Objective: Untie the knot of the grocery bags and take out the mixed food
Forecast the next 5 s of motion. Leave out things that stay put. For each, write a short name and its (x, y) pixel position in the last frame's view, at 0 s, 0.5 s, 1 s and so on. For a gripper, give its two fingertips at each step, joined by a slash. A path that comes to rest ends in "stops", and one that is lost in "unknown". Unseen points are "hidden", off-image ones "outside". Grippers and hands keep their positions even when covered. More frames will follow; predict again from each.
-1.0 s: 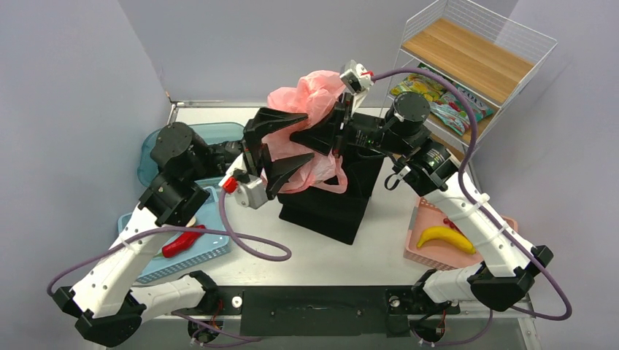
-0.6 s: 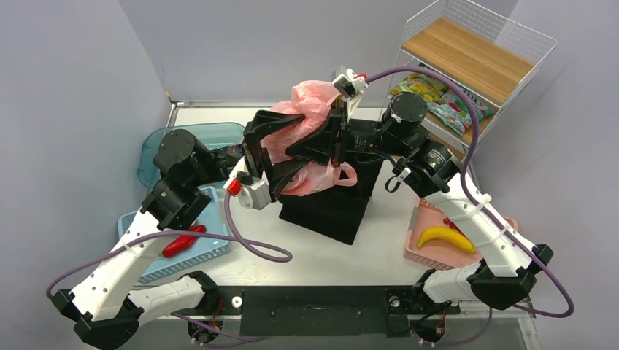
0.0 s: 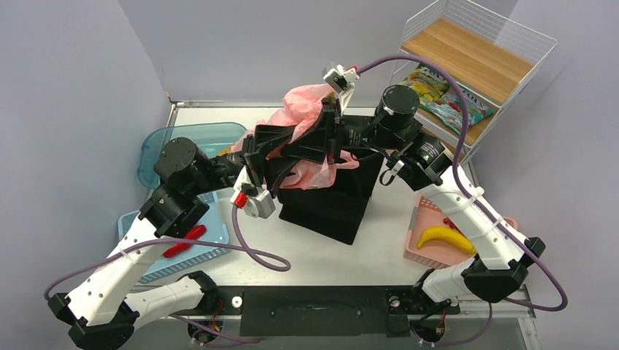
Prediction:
pink plastic grocery bag: (303, 138) (304, 133) (310, 149) (310, 159) (311, 152) (329, 148) (343, 155) (336, 148) hidden (332, 185) (336, 176)
robot's left gripper: (305, 129)/(310, 147) (302, 126)/(306, 140) (304, 141)/(307, 150) (312, 154)/(313, 162) (271, 122)/(290, 158) (203, 79)/(236, 89) (213, 117)/(243, 123) (208, 121)/(238, 125) (203, 124)/(234, 125) (206, 124)/(236, 125) (214, 125)/(242, 127)
robot's right gripper: (280, 153)/(280, 151) (302, 145)/(304, 133) (337, 160)/(350, 123) (306, 178)/(311, 142) (329, 147)/(330, 143) (351, 145)/(353, 142) (350, 165)/(349, 162) (331, 158)/(330, 156) (330, 185)/(328, 183) (330, 184)/(327, 181) (328, 188)/(318, 169)

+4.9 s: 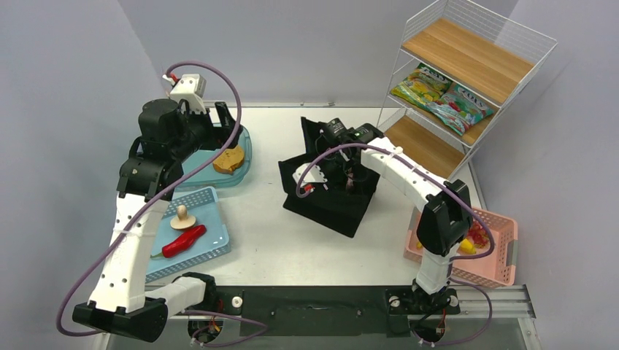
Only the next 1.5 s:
robot's left gripper: (212, 125)/(241, 126) (216, 125)/(244, 127) (221, 118)/(248, 125) (213, 145)/(242, 149)
robot's right gripper: (329, 189)/(319, 173) (328, 176)/(320, 146) (331, 141)/(346, 110) (380, 148)/(411, 137)

